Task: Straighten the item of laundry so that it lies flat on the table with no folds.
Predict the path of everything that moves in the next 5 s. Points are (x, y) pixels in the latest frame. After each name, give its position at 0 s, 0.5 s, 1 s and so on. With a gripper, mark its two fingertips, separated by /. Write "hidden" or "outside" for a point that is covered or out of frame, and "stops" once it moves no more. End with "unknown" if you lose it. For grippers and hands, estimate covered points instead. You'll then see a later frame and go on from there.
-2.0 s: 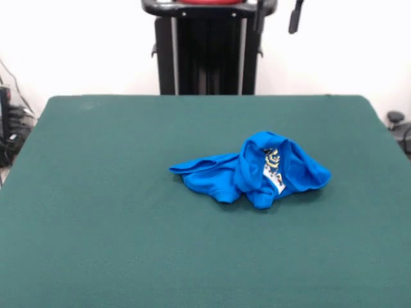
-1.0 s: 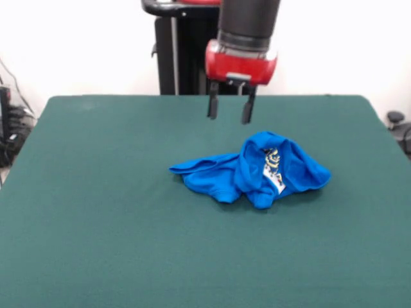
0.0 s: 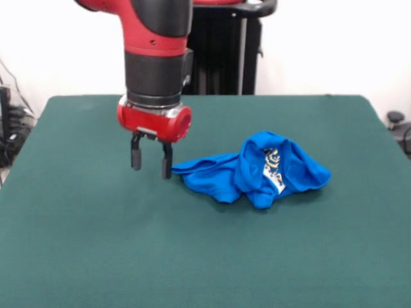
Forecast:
gripper: (161, 177)/(140, 170) (163, 193)/(141, 186) (198, 190)/(174, 183) (219, 172)/(196, 166) (239, 164)/(216, 159) (259, 164)/(238, 160) (268, 167)/(246, 162) (274, 171)/(253, 166) (267, 175)/(246, 169) (262, 173)/(241, 166) (254, 169)/(233, 162)

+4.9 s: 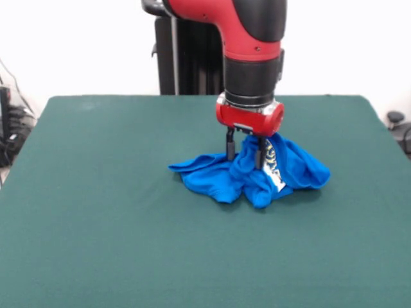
blue printed t-shirt: (255, 171) (255, 170) (254, 169) (255, 158) (249, 137) (243, 130) (236, 119) (234, 112) (231, 103) (251, 96) (301, 96)
gripper: (254, 168)/(234, 162) (246, 167)/(241, 165) (240, 166)/(240, 166) (240, 145)/(240, 145) (248, 98)/(248, 98) (247, 70)/(247, 70) (251, 35)/(251, 35) (233, 1)/(233, 1) outside outside outside

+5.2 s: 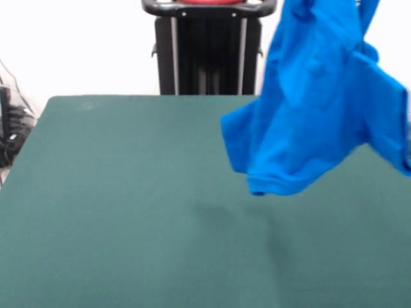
blue printed t-shirt: (319, 96) (340, 98) (367, 104) (387, 99) (401, 98) (405, 99) (408, 102) (409, 103) (410, 102) stops

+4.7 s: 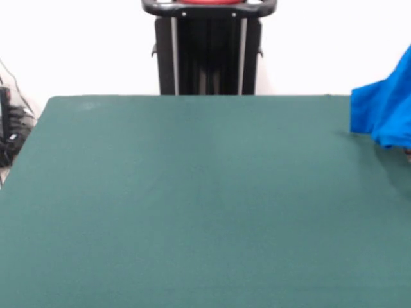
blue printed t-shirt: (410, 94) (410, 103) (410, 108) (409, 107) (407, 108) (396, 110) (347, 112) (266, 141) (222, 167) (220, 167) (220, 161)
gripper: outside outside outside outside outside outside (339, 34)/(339, 34) (245, 58)/(245, 58) (196, 96)/(196, 96) (205, 111)/(205, 111) (200, 98)/(200, 98)

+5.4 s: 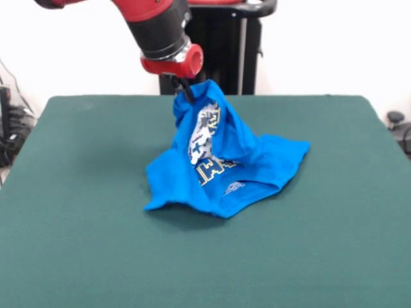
gripper: (190, 102)/(190, 102) (194, 110)/(194, 110) (192, 111)/(182, 111) (177, 108)/(157, 107) (158, 110)/(135, 107) (168, 111)/(143, 108) (226, 118)/(198, 116) (228, 127)/(203, 122) (201, 138)/(183, 130) (193, 138)/(180, 129) (212, 133)/(199, 124)

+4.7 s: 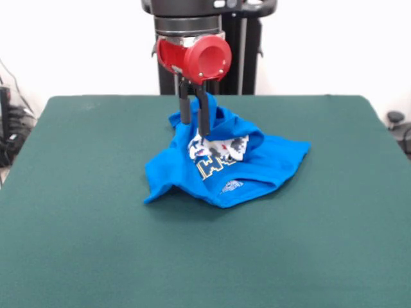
gripper: (200, 134)/(187, 125) (217, 134)/(205, 125) (213, 139)/(203, 130) (213, 135)/(204, 126) (215, 134)/(208, 125) (226, 147)/(218, 138) (232, 160)/(225, 150) (246, 157)/(237, 148) (250, 135)/(238, 128) (226, 132)/(218, 125) (203, 130)/(198, 122)

